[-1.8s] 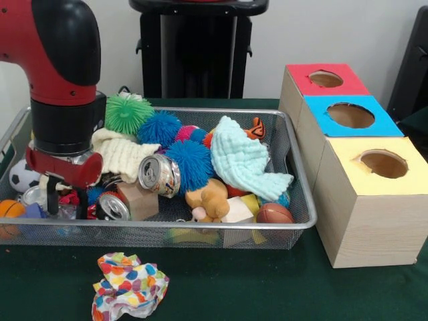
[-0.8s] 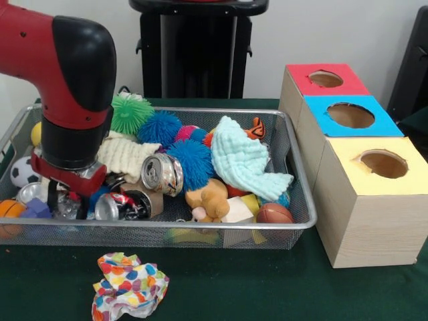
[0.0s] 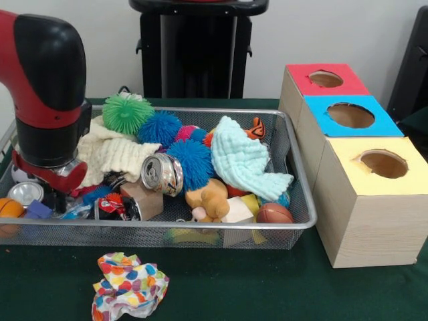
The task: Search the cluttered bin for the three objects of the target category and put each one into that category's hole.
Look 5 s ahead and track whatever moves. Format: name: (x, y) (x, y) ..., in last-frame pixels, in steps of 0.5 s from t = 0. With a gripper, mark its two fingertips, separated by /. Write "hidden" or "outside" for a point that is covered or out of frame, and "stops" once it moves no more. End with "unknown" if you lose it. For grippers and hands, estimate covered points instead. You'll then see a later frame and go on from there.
crushed clear plastic bottle: (72, 212) (71, 211) (70, 208) (70, 208) (70, 209) (70, 212) (71, 215) (69, 217) (66, 219) (63, 217) (59, 212)
purple block: (37, 216) (36, 216) (36, 216) (36, 216) (36, 216) (37, 216) (40, 218) (42, 221) (46, 222) stops
gripper: (47, 210)/(47, 210) (54, 203)/(54, 203) (68, 191)/(68, 191) (75, 193)/(60, 186) (77, 204)/(54, 195) (80, 214)/(58, 205) (77, 222)/(55, 214) (77, 226)/(55, 217) (78, 231)/(55, 222) (75, 228)/(61, 222) (65, 223)/(65, 223)

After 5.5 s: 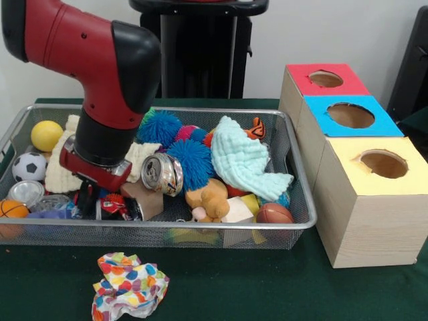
crushed black and red can: (119, 209) (115, 209) (111, 209) (109, 210) stops
purple block: (49, 223) (51, 225) (53, 225) (55, 224) (57, 224) (58, 224) (58, 224) (62, 224) (67, 224) stops
gripper: (78, 208)/(78, 208) (79, 194)/(79, 194) (89, 198)/(66, 186) (91, 197)/(69, 185) (87, 196)/(65, 185) (78, 194)/(57, 182) (64, 193)/(44, 181) (55, 200)/(36, 188) (57, 203)/(38, 191) (64, 202)/(45, 191) (87, 206)/(66, 196)

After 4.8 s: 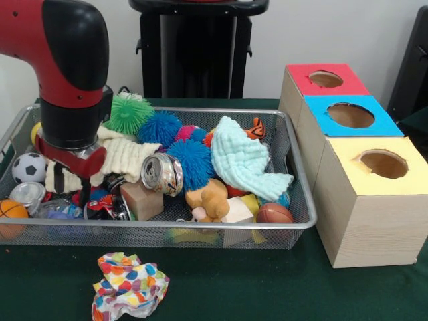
crushed clear plastic bottle: (58, 211) (58, 211) (58, 211) (58, 211) (58, 211) (57, 215) (56, 214) (57, 211) (57, 211) (56, 212) (53, 218)
crushed black and red can: (107, 210) (108, 211) (108, 210) (108, 210) (108, 210) (111, 209) (110, 209) (110, 209) (110, 209) (111, 209) (118, 209)
gripper: (76, 203)/(56, 193) (94, 209)/(73, 199) (88, 208)/(68, 198) (85, 206)/(65, 196) (82, 208)/(63, 198) (80, 216)/(60, 206) (77, 214)/(57, 205) (56, 203)/(36, 193) (52, 201)/(32, 191) (71, 210)/(51, 200) (73, 227)/(52, 217)

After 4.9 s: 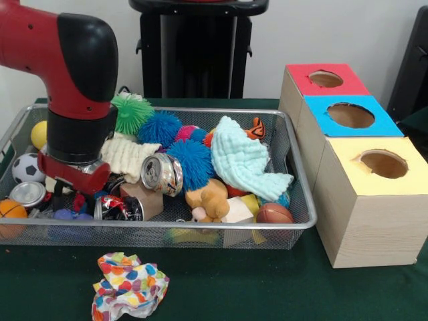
crushed clear plastic bottle: (53, 218) (53, 218) (52, 218) (51, 216) (28, 203) stops
crushed black and red can: (118, 209) (116, 210) (115, 210) (116, 211) (111, 209) stops
purple block: (71, 225) (68, 225) (67, 225) (68, 227) (64, 229) (63, 229) (65, 229) (69, 229) stops
gripper: (73, 227)/(52, 217) (72, 229)/(50, 219) (72, 229)/(50, 218) (68, 229)/(49, 218) (39, 223)/(39, 223) (39, 213)/(39, 213) (41, 200)/(41, 200) (56, 212)/(34, 198) (51, 207)/(30, 193) (55, 200)/(34, 186) (63, 206)/(41, 193)

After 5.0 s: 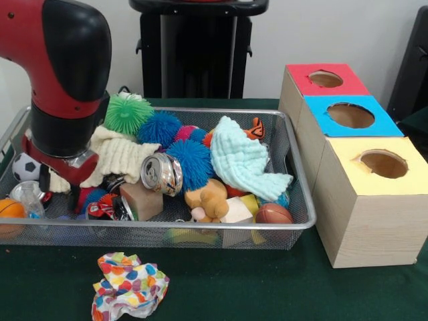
gripper: (61, 204)/(40, 191) (69, 211)/(47, 198) (78, 211)/(55, 199) (54, 196)/(28, 186) (16, 187)/outside (14, 187)/outside (41, 186)/(16, 180) (48, 192)/(23, 186) (40, 198)/(15, 192) (44, 200)/(19, 194) (44, 199)/(19, 193)

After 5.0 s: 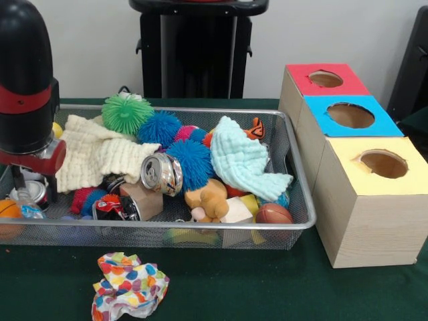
gripper: (44, 199)/(19, 193) (43, 198)/(18, 192) (43, 197)/(18, 192) (43, 198)/(18, 192) (40, 198)/(14, 192) (34, 195)/(8, 188) (28, 192)/(2, 185) (21, 197)/outside (13, 204)/outside (12, 205)/outside (22, 200)/outside

